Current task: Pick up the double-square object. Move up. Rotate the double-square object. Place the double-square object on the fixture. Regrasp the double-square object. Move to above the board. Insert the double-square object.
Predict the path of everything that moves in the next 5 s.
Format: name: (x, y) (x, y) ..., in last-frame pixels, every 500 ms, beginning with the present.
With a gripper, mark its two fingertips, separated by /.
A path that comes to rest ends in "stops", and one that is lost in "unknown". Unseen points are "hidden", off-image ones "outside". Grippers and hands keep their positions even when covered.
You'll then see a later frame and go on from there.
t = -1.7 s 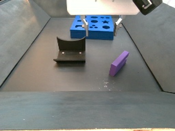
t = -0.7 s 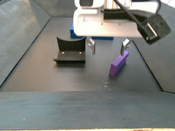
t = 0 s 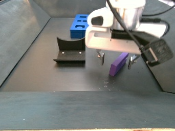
purple double-square block: (119, 63) (118, 63) (117, 63) (117, 62) (119, 56) (121, 47) (122, 43) (123, 43) (126, 44) (128, 45) (129, 47)
gripper: (104, 65)/(127, 68) (110, 70)/(119, 73) (110, 70)/(119, 72) (110, 70)/(120, 73) (111, 62)/(122, 65) (114, 54)/(124, 56) (113, 50)/(123, 52) (114, 49)/(122, 53) (115, 49)/(121, 54) (117, 49)/(119, 54) (118, 49)/(118, 54)

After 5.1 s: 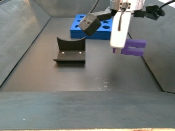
purple double-square block: (129, 47) (129, 48) (128, 50) (125, 50) (123, 52) (120, 60) (119, 64) (119, 66) stops
gripper: (119, 49)/(117, 54) (120, 49)/(116, 53) (122, 50)/(114, 53) (123, 51)/(113, 52) (123, 52)/(113, 53) (121, 60)/(112, 61) (126, 60)/(106, 61) (128, 51)/(107, 52) (132, 41)/(110, 44) (128, 42)/(111, 49) (125, 41)/(115, 51)

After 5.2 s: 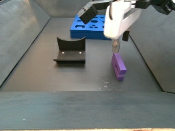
gripper: (124, 41)/(116, 51) (120, 40)/(120, 52) (116, 40)/(125, 52) (113, 41)/(129, 51) (111, 42)/(131, 50) (109, 44)/(132, 48) (109, 46)/(132, 46) (108, 50)/(131, 50) (107, 58)/(128, 58) (106, 63)/(126, 63) (106, 63)/(126, 63)

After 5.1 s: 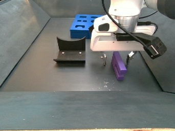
purple double-square block: (119, 66) (119, 66) (119, 66) (119, 66) (119, 66) (119, 66) (119, 65) (119, 62) (122, 52) (126, 41) (127, 26)
gripper: (106, 63)/(126, 63) (106, 63)/(126, 63) (106, 63)/(126, 63) (106, 63)/(126, 63) (106, 63)/(126, 63) (106, 63)/(126, 63) (106, 63)/(126, 63) (112, 59)/(121, 59) (114, 50)/(124, 50) (115, 40)/(126, 40) (119, 26)/(130, 26)

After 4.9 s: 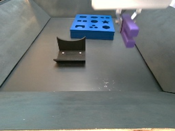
purple double-square block: (129, 30) (120, 9) (110, 0) (100, 1) (91, 4) (82, 10) (73, 16) (71, 24) (71, 39) (70, 45) (70, 45)
gripper: (118, 29)/(130, 29) (112, 12)/(124, 13) outside outside (81, 10)/(91, 11) (74, 12)/(84, 13) (67, 12)/(78, 12) (67, 21)/(76, 21) (66, 37)/(75, 37) (66, 39)/(75, 39) (59, 35)/(79, 35)

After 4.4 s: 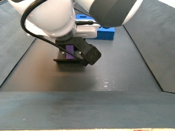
gripper: (66, 39)/(75, 39) (60, 38)/(80, 37) (57, 25)/(79, 25) (55, 7)/(78, 6) (57, 4)/(80, 3) (57, 5)/(80, 3) (57, 6)/(80, 4) (57, 5)/(81, 4) (57, 4)/(82, 3) (58, 7)/(82, 5) (61, 25)/(83, 23)

